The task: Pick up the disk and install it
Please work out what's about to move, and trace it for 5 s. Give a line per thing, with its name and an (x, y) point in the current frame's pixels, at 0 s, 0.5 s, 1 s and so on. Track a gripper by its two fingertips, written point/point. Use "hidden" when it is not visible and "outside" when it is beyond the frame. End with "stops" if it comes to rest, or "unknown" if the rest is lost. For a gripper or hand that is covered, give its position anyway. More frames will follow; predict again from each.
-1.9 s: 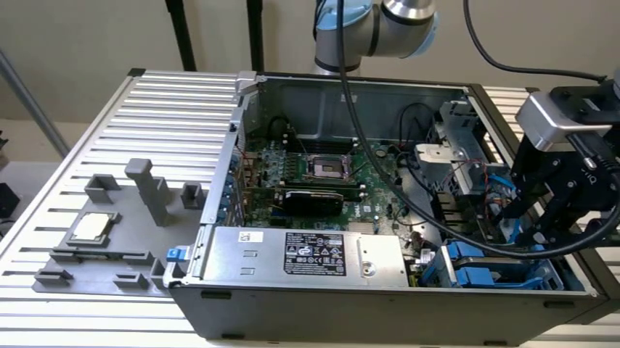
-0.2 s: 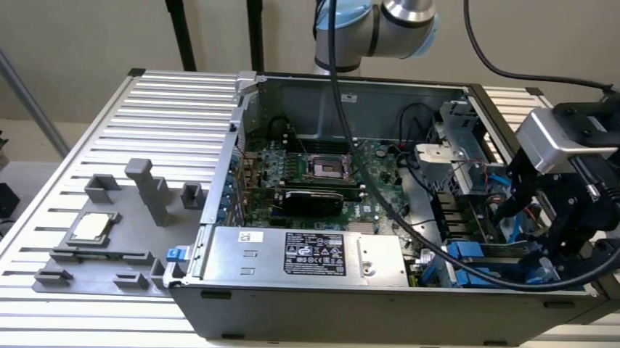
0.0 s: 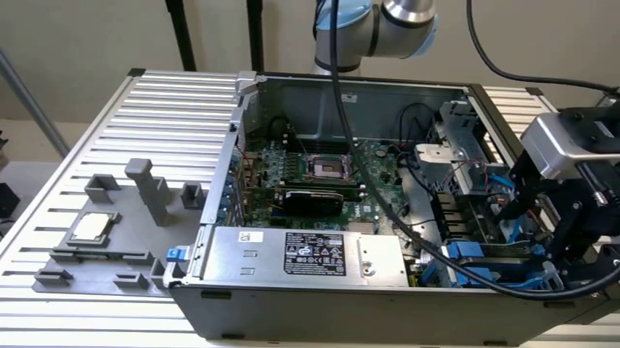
gripper: (509, 217)/(531, 263) (517, 222)/(539, 270) (522, 224)/(545, 271) (525, 223)/(549, 270) (525, 222)/(551, 269) (528, 224)/(552, 266) (530, 229)/(550, 262) (533, 235)/(547, 256) (533, 235)/(546, 255) (537, 239)/(546, 251) (539, 239)/(549, 251)

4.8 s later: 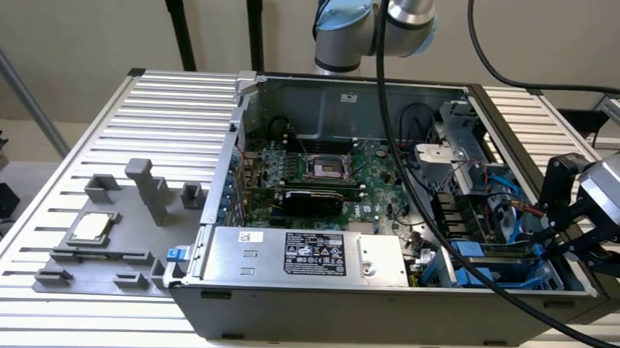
gripper: (539, 239)/(548, 252) (540, 238)/(549, 251) (542, 235)/(551, 248) (541, 235)/(551, 248) (541, 234)/(550, 247) (543, 238)/(547, 243) (537, 237)/(541, 243) (523, 236)/(527, 241) (516, 235)/(520, 240) (514, 236)/(517, 242) (512, 238)/(514, 244)

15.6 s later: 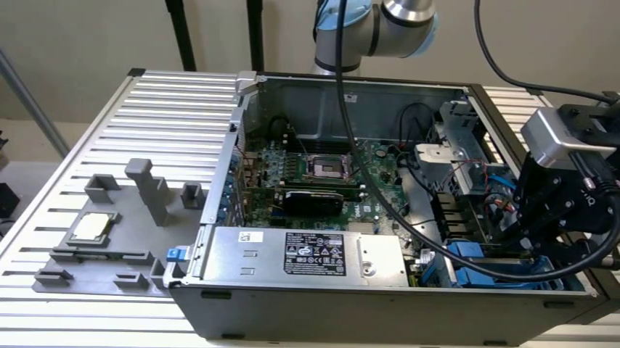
gripper: (508, 239)/(510, 244) (508, 239)/(510, 244) (509, 239)/(511, 244) (508, 239)/(510, 244) (507, 241)/(509, 246) (506, 242)/(508, 247) (506, 241)/(508, 247) (512, 231)/(517, 242) (502, 228)/(506, 240) (489, 228)/(494, 240) (489, 228)/(494, 239)

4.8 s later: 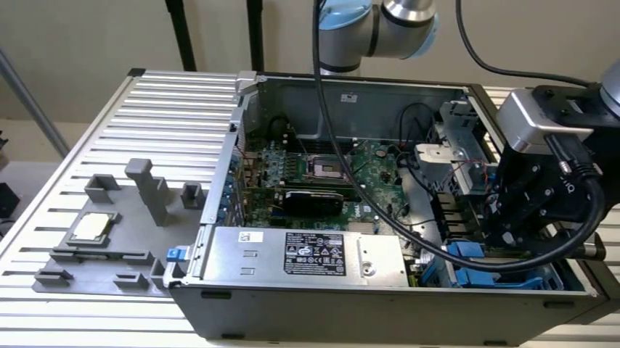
drive cable with black connector: (492, 217) (492, 217) (492, 217) (494, 217) (496, 217) (501, 219) (504, 220) stops
gripper: (489, 228)/(494, 240) (489, 228)/(494, 239) (489, 228)/(494, 239) (489, 225)/(494, 237) (499, 213)/(504, 225) (514, 209)/(519, 220) (522, 203)/(529, 219) (522, 196)/(530, 213) (520, 194)/(529, 211) (520, 199)/(529, 215) (519, 201)/(527, 215)

